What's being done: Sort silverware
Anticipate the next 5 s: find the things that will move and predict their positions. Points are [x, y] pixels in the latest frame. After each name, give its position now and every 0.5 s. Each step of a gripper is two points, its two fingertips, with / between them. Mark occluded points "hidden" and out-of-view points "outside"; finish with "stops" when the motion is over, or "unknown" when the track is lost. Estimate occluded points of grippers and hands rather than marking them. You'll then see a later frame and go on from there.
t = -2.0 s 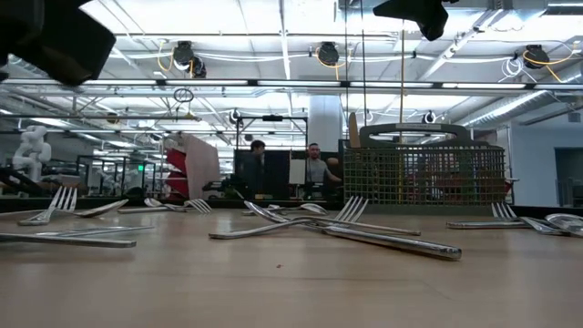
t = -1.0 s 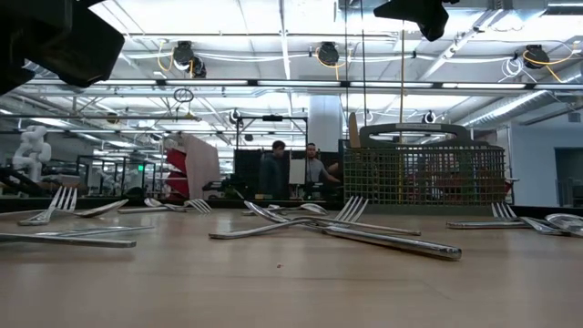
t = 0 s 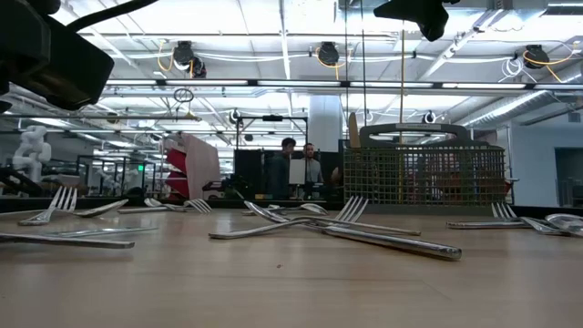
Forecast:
silver table knife: [44, 235] [44, 196] [84, 143] [203, 110] [246, 89] [288, 67] [326, 59] [345, 102] [365, 144] [369, 153] [369, 153]
slim silver utensil: [39, 241] [21, 201] [24, 179] [64, 226] stops
robot's left gripper: outside outside [101, 145]/[108, 141] [208, 96]/[214, 91] [254, 68]/[260, 65] [306, 63]/[310, 59] [329, 63]/[333, 59] [356, 90]/[360, 86] [355, 94]/[358, 91] [354, 71]/[357, 67] [330, 68]/[331, 62]
robot's right gripper: outside/[376, 12] outside/[376, 12] outside/[376, 12] outside/[378, 10] outside outside/[428, 3] outside/[430, 13] [433, 4]/[434, 24] [435, 10]/[436, 29] [431, 0]/[433, 23] outside/[410, 15]

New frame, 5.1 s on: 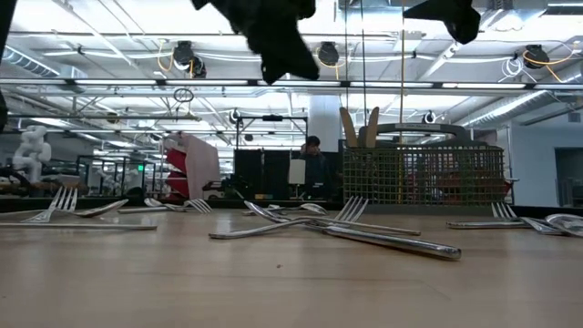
robot's left gripper: [315, 79]/[315, 73] [219, 147]/[213, 144] [181, 139]/[175, 136] [173, 109]/[176, 108] [151, 157]/[155, 156] [143, 193]/[147, 195] [163, 195]/[170, 197] [162, 195]/[170, 197] [159, 204]/[168, 205] [159, 208]/[168, 209] [158, 212]/[166, 213]
robot's right gripper: outside/[405, 13] outside/[386, 10] outside/[359, 12] outside/[355, 6] outside/[354, 9] outside/[354, 15] outside/[354, 16] outside/[355, 19] outside/[355, 19] outside/[357, 15] outside/[362, 5]

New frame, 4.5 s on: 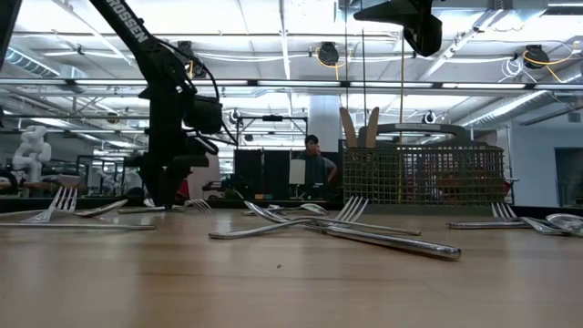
silver table knife: [157, 210] [155, 210] [153, 210] [153, 210] [153, 210] [153, 210] [152, 210] [151, 208] [150, 206] [136, 199] [114, 190]
silver fork: [51, 209] [51, 209] [51, 209] [51, 209] [51, 209] [51, 209] [51, 209] [51, 209] [51, 209] [44, 209] [34, 209]
robot's left gripper: [159, 208]/[168, 209] [158, 212]/[166, 213] [160, 212]/[163, 212] [152, 202]/[154, 203] [152, 202]/[155, 202] [152, 203]/[161, 204] [151, 212]/[160, 214] [153, 213]/[158, 214] [151, 210]/[155, 211] [144, 206]/[147, 206] [113, 197]/[116, 197]
robot's right gripper: outside/[357, 15] outside/[362, 5] outside/[364, 1] outside/[366, 5] outside/[366, 5] outside/[367, 9] outside/[369, 9] stops

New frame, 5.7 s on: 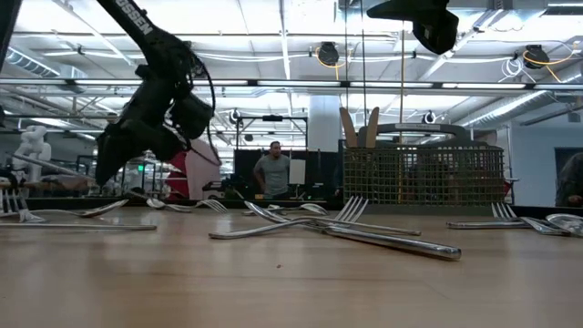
silver table knife: [84, 177] [181, 122] [256, 71] [313, 39] [331, 65] [343, 90] [352, 112] [354, 126] [355, 151] stops
robot's left gripper: [98, 182]/[100, 182] [191, 133]/[193, 129] [275, 51]/[276, 46] [315, 44]/[317, 40] [350, 65]/[353, 62] [355, 101]/[358, 99] [354, 111]/[357, 109] [351, 117]/[360, 111] [345, 91]/[356, 83] [358, 67]/[366, 58] [371, 67]/[378, 60]
robot's right gripper: outside/[370, 13] outside/[367, 17] outside/[369, 13] outside/[401, 22] [412, 20]/[417, 37] [407, 36]/[419, 49] [405, 34]/[416, 49] [404, 32]/[414, 48] [405, 28]/[414, 45] [406, 28]/[413, 45] [416, 46]/[423, 60]

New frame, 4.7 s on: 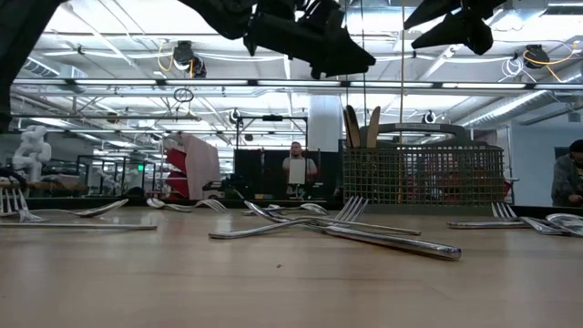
robot's left gripper: [368, 68]/[374, 61] [369, 69]/[378, 61] [378, 63]/[389, 49] [353, 40]/[353, 21] [318, 60]/[310, 37] [335, 90]/[336, 73] [331, 123]/[338, 105] [325, 129]/[307, 127] [369, 172]/[344, 172] [360, 210]/[331, 215] [343, 227]/[312, 233]
robot's right gripper: [406, 28]/[413, 45] [422, 53]/[429, 67] [425, 38]/[427, 60] outside/[380, 20] outside/[339, 5] outside outside outside outside outside outside

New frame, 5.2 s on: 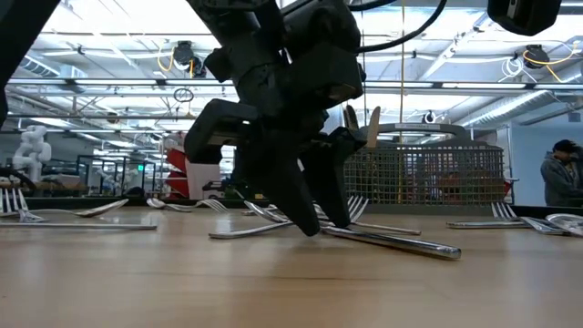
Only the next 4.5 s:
silver table knife: [364, 236] [362, 237] [367, 237] [373, 238] [379, 237] [379, 237] [377, 237] [380, 236] [385, 235] [388, 237]
silver fork: [326, 220] [320, 220] [302, 220] [289, 220] stops
robot's left gripper: [343, 228]/[311, 234] [341, 241]/[309, 248] [336, 244]/[319, 248] [338, 242]/[325, 245] [353, 231]/[341, 234] [351, 231]/[338, 234] [337, 241]/[323, 245] [339, 240]/[332, 242] [349, 231]/[343, 232] [354, 228]/[346, 231]

